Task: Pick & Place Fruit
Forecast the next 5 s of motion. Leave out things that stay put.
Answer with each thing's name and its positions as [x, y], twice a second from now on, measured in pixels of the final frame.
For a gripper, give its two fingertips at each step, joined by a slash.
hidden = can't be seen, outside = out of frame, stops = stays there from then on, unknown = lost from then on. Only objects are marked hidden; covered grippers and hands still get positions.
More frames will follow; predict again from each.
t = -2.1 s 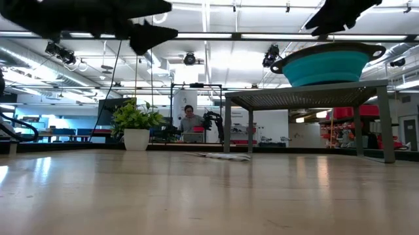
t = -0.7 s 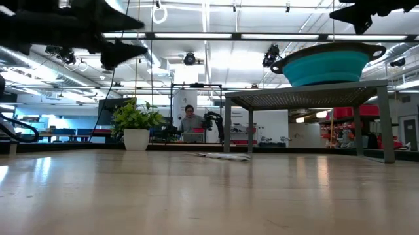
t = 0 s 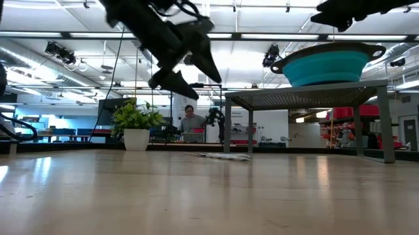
robot's left gripper: [199, 97]/[221, 81] [201, 127]/[230, 116] [187, 138]/[218, 130] [191, 148]/[222, 144] [180, 153]/[210, 154] [186, 148]/[211, 149] [197, 95]/[215, 98] [219, 80]/[232, 82] [214, 64]/[216, 58] [191, 6]/outside outside
robot's right gripper: [315, 10]/[309, 20] [315, 9]/[309, 18] outside/[307, 4] outside/[307, 7] outside/[307, 9] [312, 1]/[306, 10] [292, 1]/[285, 9] outside outside/[285, 3] [247, 17]/[248, 32] [218, 99]/[233, 101]

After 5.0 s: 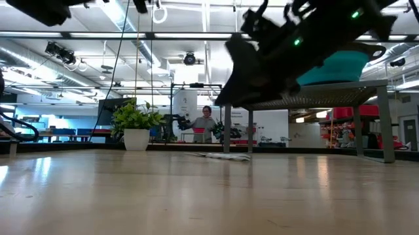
white-handled scissors: [221, 156] [221, 156] [221, 156] [219, 156] [214, 156] [211, 156] [209, 156] [207, 157] [206, 157] [206, 157] [205, 143]
robot's right gripper: [218, 99]/[233, 101] [209, 132]/[225, 131] [211, 146]/[226, 143] [214, 157]/[224, 154] [218, 155]/[225, 153] [218, 153]/[221, 152] [210, 147]/[216, 146] [222, 137]/[230, 138] [218, 143]/[231, 146] [209, 159]/[224, 159] [218, 165]/[225, 164]

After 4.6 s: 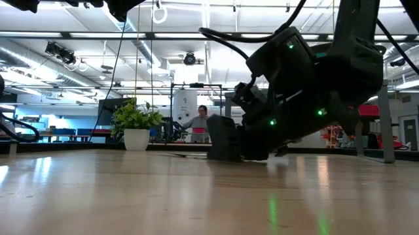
white-handled scissors: [206, 157] [205, 139] [204, 122] [209, 103] [212, 71] [208, 16] [203, 2] hidden hidden hidden hidden
robot's right gripper: [209, 159]/[224, 159] [219, 165]/[225, 165] [209, 116]/[214, 117] [224, 64]/[229, 65] [230, 57]/[234, 59] outside outside outside outside outside outside

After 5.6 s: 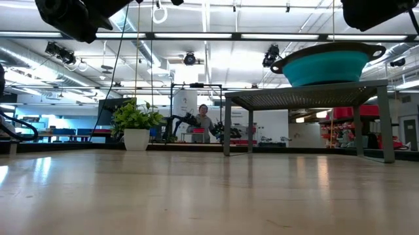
white-handled scissors: hidden hidden hidden hidden hidden hidden hidden [228, 9] [233, 23] [238, 39] [244, 54]
robot's left gripper: outside outside outside outside outside outside outside outside [240, 24]/[241, 23] [248, 46]/[249, 45] [249, 60]/[250, 59]

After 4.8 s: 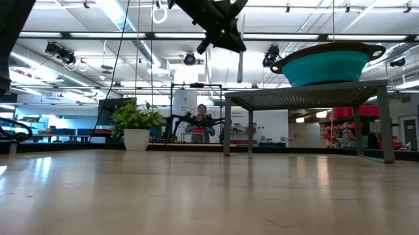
white-handled scissors: [242, 50] [249, 61] [247, 63] [248, 66] [248, 66] [247, 68] [247, 79] [249, 85] [250, 89] stops
robot's left gripper: [244, 51]/[246, 49] [251, 61]/[252, 60] [248, 64]/[250, 63] [250, 66]/[252, 65] [250, 66]/[252, 64] [249, 68]/[251, 67] [254, 80]/[255, 79] [253, 80]/[255, 79] [254, 91]/[256, 90] stops

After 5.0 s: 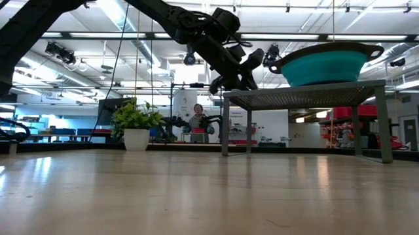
robot's left gripper: [253, 94]/[259, 91] [245, 94]/[250, 93] [243, 95]/[251, 93] [241, 97]/[248, 95] [241, 97]/[246, 96] [248, 94]/[251, 92] [248, 93]/[250, 93] [245, 76]/[249, 74] [239, 81]/[244, 77] [242, 95]/[247, 92] [242, 94]/[247, 91]

